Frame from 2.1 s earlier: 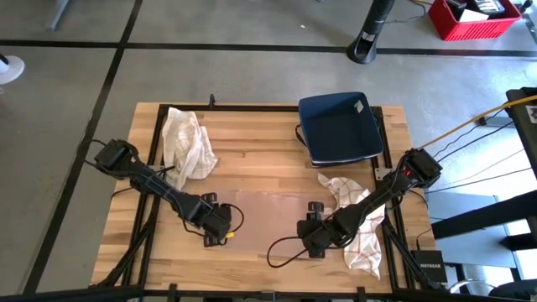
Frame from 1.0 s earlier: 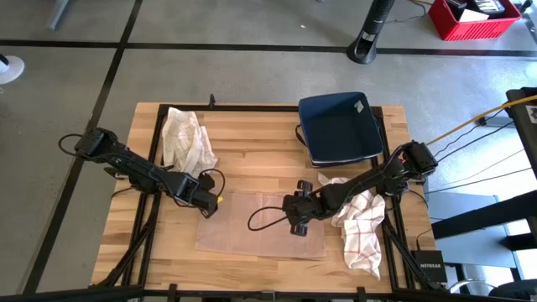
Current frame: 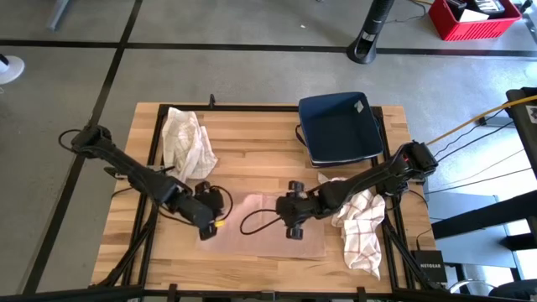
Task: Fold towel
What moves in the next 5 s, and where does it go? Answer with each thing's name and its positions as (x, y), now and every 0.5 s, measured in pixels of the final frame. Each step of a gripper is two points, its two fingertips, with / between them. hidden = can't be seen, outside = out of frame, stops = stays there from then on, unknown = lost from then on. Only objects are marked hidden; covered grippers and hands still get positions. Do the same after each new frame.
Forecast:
robot's left gripper: (224, 214)/(224, 215) (239, 225)/(239, 226) (242, 229)/(242, 230) (238, 216)/(238, 222) (220, 216)/(221, 225) (214, 220)/(215, 228) (218, 223)/(220, 231) (219, 222)/(220, 230) (216, 219)/(217, 227) (212, 198)/(215, 205) (212, 199)/(211, 207)
robot's right gripper: (279, 220)/(280, 208) (248, 225)/(247, 213) (244, 230)/(242, 220) (252, 222)/(251, 221) (286, 245)/(286, 245) (276, 238)/(276, 235) (264, 236)/(265, 225) (258, 239)/(257, 230) (260, 240)/(260, 239) (292, 259)/(292, 259) (302, 261)/(302, 261)

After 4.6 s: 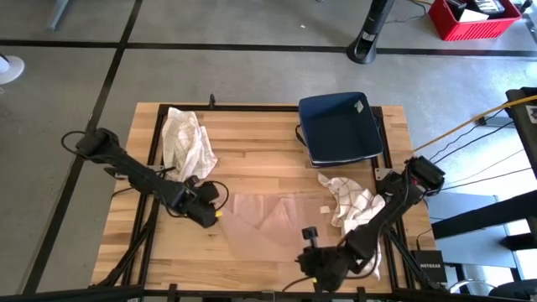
pink towel: (268, 226) (271, 227) (273, 228) (273, 228) (267, 221) (263, 182) (260, 154) (252, 143) (250, 137) (251, 154) (253, 187)
robot's left gripper: (211, 197)/(214, 203) (213, 199)/(212, 207) (213, 203)/(211, 211) (214, 209)/(214, 209) (209, 192)/(209, 192) (193, 137)/(193, 137) (185, 118)/(185, 119) (172, 94)/(173, 94) (176, 94)/(176, 94) (201, 173)/(201, 173) (195, 251)/(195, 251)
robot's right gripper: (295, 259)/(295, 259) (301, 261)/(301, 261) (301, 261)/(301, 260) (301, 259)/(301, 259) (308, 228)/(308, 228) (329, 150)/(329, 150) (335, 131)/(335, 131) (321, 110)/(322, 109) (318, 91)/(318, 90) (312, 170)/(312, 170) (310, 238)/(310, 238)

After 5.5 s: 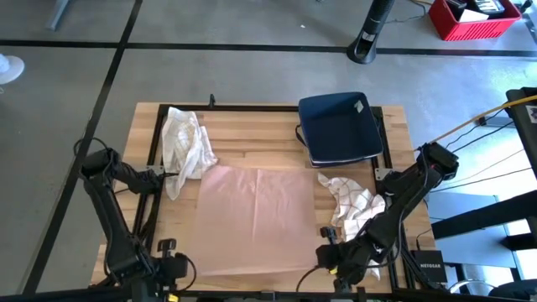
pink towel: (255, 221) (257, 212) (257, 205) (256, 200) (256, 199) (256, 199) (258, 201) (257, 206) (255, 212) (256, 217) (258, 221)
robot's left gripper: (179, 277)/(179, 277) (200, 217)/(200, 217) (199, 183)/(199, 183) (199, 181)/(199, 181) (197, 181)/(197, 181) (196, 186)/(201, 194) (208, 208)/(211, 215) (203, 207)/(206, 214) (212, 206)/(214, 214) (210, 221)/(211, 229) (214, 213)/(215, 220)
robot's right gripper: (316, 267)/(316, 267) (311, 220)/(311, 220) (317, 191)/(317, 191) (316, 188)/(316, 187) (313, 181)/(313, 181) (315, 190)/(319, 181) (299, 224)/(301, 213) (309, 239)/(309, 229) (293, 219)/(294, 210) (308, 238)/(307, 228) (302, 229)/(303, 215)

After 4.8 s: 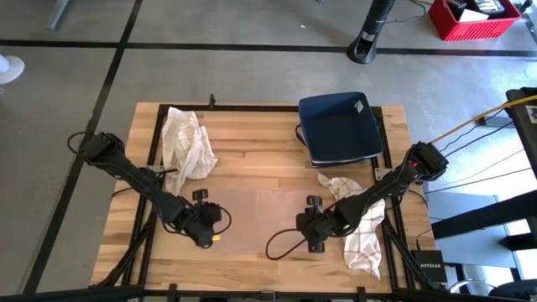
robot's left gripper: (215, 213)/(216, 220) (214, 214)/(214, 221) (207, 240)/(206, 248) (203, 242)/(202, 250) (202, 245)/(201, 254) (199, 244)/(199, 252) (200, 244)/(199, 250) (198, 248)/(198, 248) (194, 256)/(194, 257) (196, 230)/(196, 231) (199, 224)/(199, 224)
robot's right gripper: (301, 231)/(301, 220) (303, 230)/(304, 214) (308, 259)/(307, 243) (313, 254)/(313, 241) (311, 254)/(311, 242) (310, 258)/(310, 246) (311, 252)/(311, 243) (312, 246)/(312, 245) (310, 260)/(310, 260) (312, 245)/(312, 245) (313, 233)/(313, 233)

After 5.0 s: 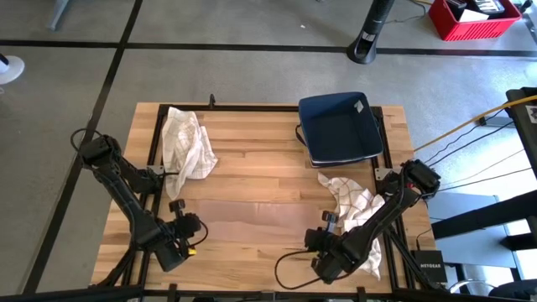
pink towel: (255, 223) (254, 219) (253, 215) (253, 210) (252, 206) (251, 204) (250, 206) (250, 214) (250, 223) (254, 229) (254, 230)
robot's left gripper: (199, 224)/(199, 224) (198, 215)/(198, 215) (196, 210)/(196, 210) (196, 210)/(196, 210) (197, 209)/(197, 210) (197, 209)/(197, 210) (198, 212)/(202, 220) (199, 216)/(201, 223) (193, 221)/(194, 229) (196, 229)/(198, 237) (199, 226)/(200, 234)
robot's right gripper: (313, 233)/(313, 233) (311, 220)/(312, 219) (306, 208)/(306, 208) (305, 204)/(305, 204) (302, 192)/(302, 192) (297, 183)/(297, 183) (300, 181)/(304, 172) (294, 198)/(299, 190) (294, 240)/(297, 230) (304, 238)/(306, 227) (304, 233)/(307, 224)

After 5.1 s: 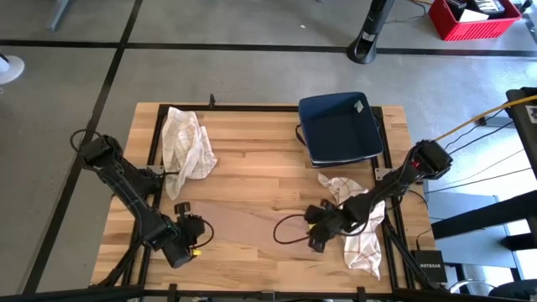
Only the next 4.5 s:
robot's left gripper: (199, 226)/(200, 234) (200, 225)/(201, 233) (199, 204)/(201, 212) (197, 199)/(201, 204) (198, 203)/(202, 208) (199, 208)/(200, 210) (203, 211)/(203, 211) (203, 211)/(203, 211) (201, 217)/(201, 217) (190, 224)/(190, 224)
robot's right gripper: (306, 234)/(309, 225) (302, 243)/(304, 234) (298, 239)/(299, 231) (298, 237)/(300, 229) (298, 236)/(300, 228) (298, 236)/(300, 228) (300, 238)/(302, 231) (303, 240)/(304, 233) (300, 234)/(301, 234) (301, 223)/(301, 223)

